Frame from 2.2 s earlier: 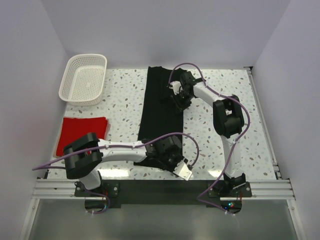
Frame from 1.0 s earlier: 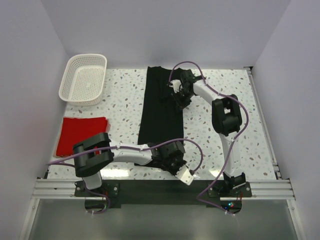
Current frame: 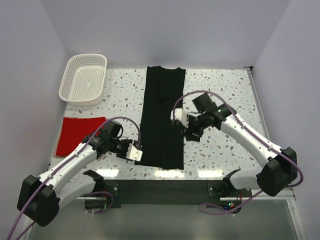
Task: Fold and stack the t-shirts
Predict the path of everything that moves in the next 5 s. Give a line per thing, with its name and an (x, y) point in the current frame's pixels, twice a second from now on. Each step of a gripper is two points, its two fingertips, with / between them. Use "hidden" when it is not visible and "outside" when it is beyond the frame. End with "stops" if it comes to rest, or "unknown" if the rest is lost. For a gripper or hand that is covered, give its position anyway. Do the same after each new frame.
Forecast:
black t-shirt: (162, 119) (162, 119) (162, 119) (162, 119) (162, 118) (162, 109) (162, 104) (162, 101) stops
robot's left gripper: (137, 148)/(135, 156) (136, 161)/(131, 170) (141, 161)/(136, 169) (143, 162)/(143, 163) (144, 163)/(144, 163) (145, 132)/(145, 132) (149, 107)/(149, 107) (150, 101)/(150, 101) (144, 90)/(146, 97) (144, 123)/(144, 131) (144, 126)/(144, 128)
robot's right gripper: (187, 140)/(187, 131) (184, 170)/(181, 162) (183, 173)/(179, 166) (178, 164)/(178, 164) (181, 165)/(181, 165) (183, 134)/(183, 134) (180, 108)/(180, 108) (179, 103)/(179, 103) (181, 96)/(181, 91) (180, 127)/(179, 122) (181, 130)/(181, 127)

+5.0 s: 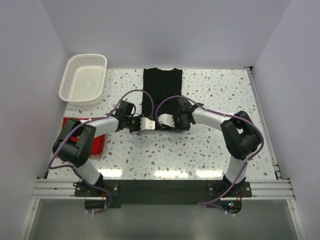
black t-shirt: (162, 100) (164, 104) (166, 113) (168, 126) (169, 122) (167, 137) (165, 151) stops
robot's left gripper: (144, 126)/(144, 128) (144, 104)/(144, 104) (143, 133)/(143, 134) (143, 122)/(143, 122) (151, 107)/(151, 107) (146, 130)/(146, 130) (148, 126)/(148, 134) (163, 130)/(163, 137) (165, 137)/(165, 137) (167, 137)/(167, 137) (166, 134)/(166, 134)
robot's right gripper: (181, 130)/(181, 127) (181, 109)/(181, 108) (187, 132)/(187, 132) (190, 120)/(190, 120) (190, 115)/(190, 114) (187, 132)/(187, 132) (182, 123)/(183, 118) (172, 126)/(173, 125) (167, 128)/(167, 127) (166, 132)/(167, 131) (167, 134)/(167, 134)

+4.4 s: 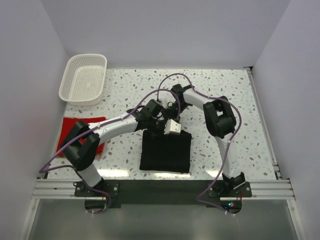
black t-shirt: (166, 151) (166, 151) (166, 150) (166, 149) (167, 148) (169, 146) (169, 146) (169, 146) (171, 145) (174, 142) (174, 136)
robot's left gripper: (167, 137)/(167, 137) (166, 135)/(166, 135) (166, 130)/(166, 130) (170, 126)/(170, 126) (172, 125)/(171, 129) (158, 125)/(158, 133) (151, 112)/(152, 118) (153, 119)/(153, 124) (153, 122)/(153, 122) (154, 119)/(154, 119) (149, 110)/(150, 112)
robot's right gripper: (166, 132)/(166, 131) (167, 131)/(167, 131) (166, 140)/(167, 140) (166, 140)/(167, 140) (169, 138)/(171, 136) (178, 117)/(182, 111) (187, 126)/(191, 120) (190, 135)/(191, 133) (193, 127)/(193, 127) (199, 130)/(199, 130) (194, 117)/(196, 115)

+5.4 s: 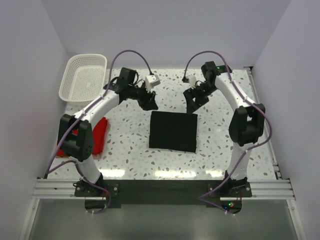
robot's left gripper: (156, 103)/(159, 109) (154, 139)/(155, 140) (160, 144)/(161, 147) (150, 148)/(151, 147) (160, 115)/(161, 116) (155, 117)/(157, 117) (124, 83)/(136, 94) (116, 110)/(128, 111) (116, 114)/(128, 113) (125, 125)/(135, 123) (142, 131)/(150, 127)
robot's right gripper: (187, 115)/(194, 110) (182, 144)/(188, 147) (174, 143)/(178, 141) (180, 147)/(184, 149) (180, 116)/(184, 117) (181, 113)/(185, 114) (170, 120)/(174, 113) (153, 149)/(154, 141) (150, 154)/(150, 149) (150, 147)/(150, 147) (152, 142)/(152, 142)

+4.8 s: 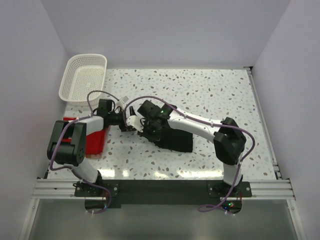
black t-shirt: (169, 133) (167, 133) (160, 132) (145, 131) (120, 132) (107, 130) (102, 126) (99, 127) (92, 127) (88, 129) (85, 132)
robot's left gripper: (137, 129)/(145, 126) (148, 134)/(155, 127) (150, 134)/(151, 134) (131, 128)/(132, 128) (110, 126)/(111, 126) (99, 124)/(100, 124) (97, 122)/(97, 122) (93, 122)/(93, 122) (82, 120)/(83, 120) (73, 124)/(74, 124) (68, 128)/(68, 128)
robot's right gripper: (151, 141)/(151, 141) (148, 141)/(148, 141) (144, 143)/(144, 143) (154, 132)/(160, 121) (158, 135)/(164, 123) (160, 136)/(166, 124) stops

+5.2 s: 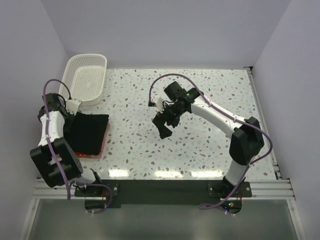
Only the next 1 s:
robot's left gripper: (65, 130)/(66, 131) (60, 108)/(72, 114) (116, 84)/(130, 96)
robot's right gripper: (161, 138)/(167, 126) (166, 133)/(173, 122) (192, 112)/(204, 106)

